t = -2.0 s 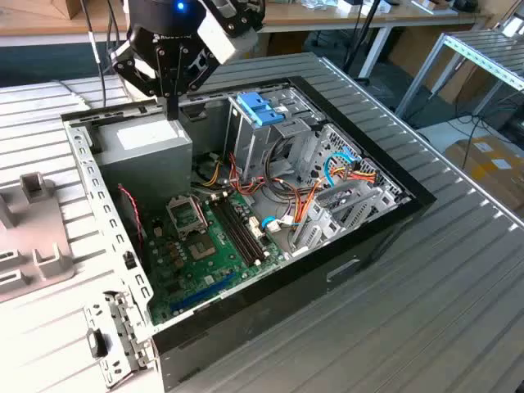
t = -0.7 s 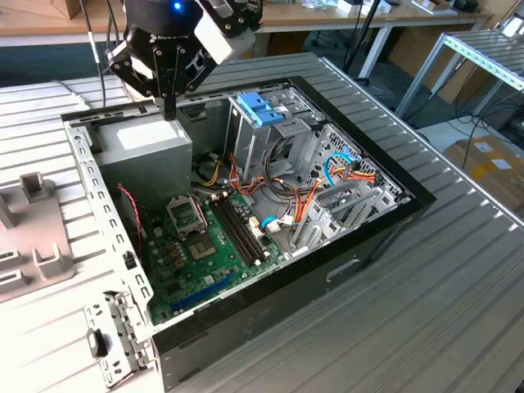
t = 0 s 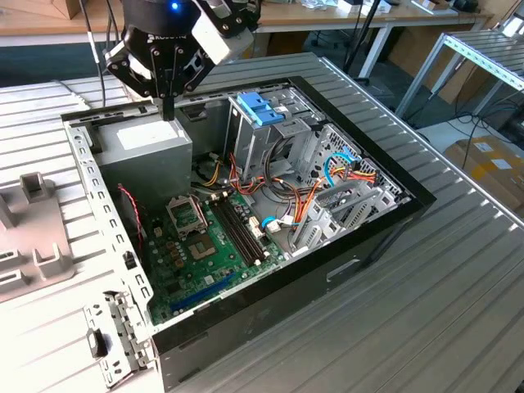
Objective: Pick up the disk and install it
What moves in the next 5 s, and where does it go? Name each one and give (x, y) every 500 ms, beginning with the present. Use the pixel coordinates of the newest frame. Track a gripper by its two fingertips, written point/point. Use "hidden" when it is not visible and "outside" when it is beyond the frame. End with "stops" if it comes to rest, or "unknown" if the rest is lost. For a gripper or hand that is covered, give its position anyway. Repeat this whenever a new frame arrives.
gripper: (170, 118)/(169, 119) (169, 119)/(169, 119) (168, 119)/(168, 119) (167, 119)/(167, 119) (166, 119)/(166, 119) (165, 119)/(165, 120) (165, 120)/(164, 120) (163, 120)/(163, 120) (162, 120)/(161, 120) stops

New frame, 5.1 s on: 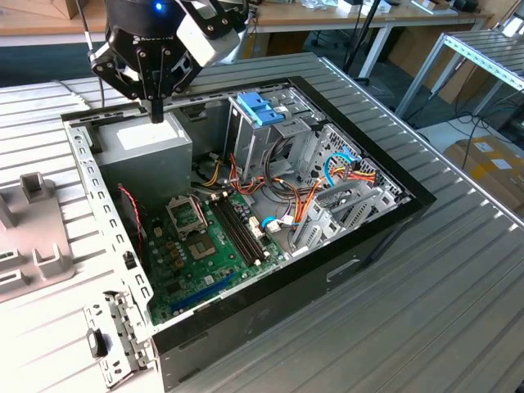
gripper: (159, 121)/(159, 121) (158, 121)/(158, 121) (156, 121)/(156, 122) (155, 122)/(155, 122) (154, 122)/(154, 122) (154, 122)/(153, 122) (152, 122)/(152, 123) (150, 123)/(150, 123) (149, 123)/(148, 123) stops

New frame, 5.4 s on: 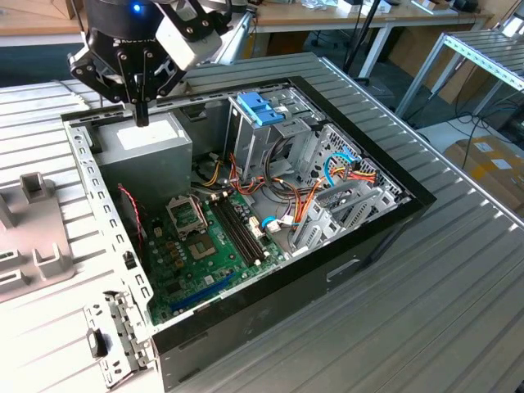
gripper: (145, 124)/(144, 124) (143, 125)/(143, 125) (141, 125)/(141, 125) (139, 126)/(138, 126) (137, 126)/(136, 126) (135, 126)/(135, 127) (134, 127)/(133, 127) (132, 127)/(131, 127) (129, 128)/(129, 128) (128, 128)/(127, 128) (125, 129)/(125, 129)

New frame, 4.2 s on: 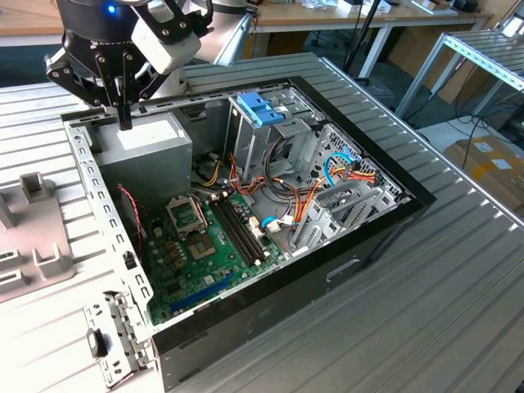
gripper: (128, 128)/(128, 128) (127, 128)/(126, 129) (124, 129)/(124, 129) (122, 130)/(121, 130) (118, 130)/(118, 130) (115, 131)/(115, 131) (114, 131)/(113, 131) (111, 132)/(111, 132) (109, 132)/(109, 132) (107, 133)/(106, 133) (105, 133)/(105, 133)

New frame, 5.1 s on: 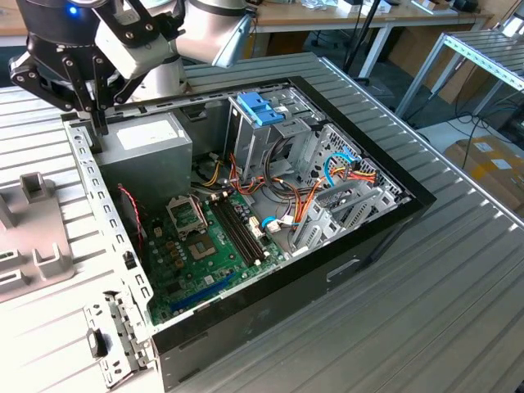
gripper: (105, 133)/(104, 133) (103, 134)/(103, 134) (101, 134)/(100, 134) (96, 135)/(95, 135) (93, 136)/(92, 136) (89, 137)/(88, 137) (86, 137)/(85, 138) (84, 138)/(83, 138) (81, 139)/(80, 139) (77, 140)/(77, 140) (74, 140)/(73, 140)

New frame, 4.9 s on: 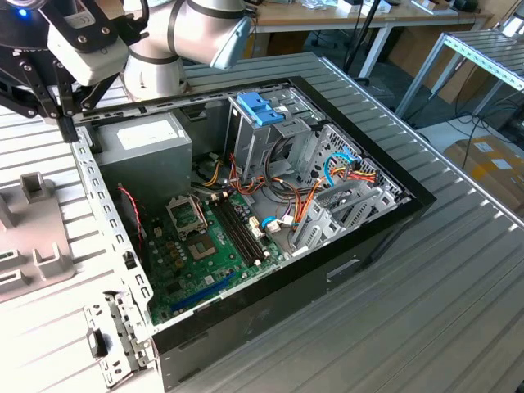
gripper: (74, 140)/(74, 140) (72, 141)/(71, 141) (68, 142)/(68, 142) (65, 142)/(65, 142) (62, 143)/(61, 143) (59, 144)/(59, 144) (57, 144)/(56, 145) (55, 145)/(54, 145) (53, 145)/(53, 145) (50, 146)/(49, 146) (47, 147)/(46, 147)

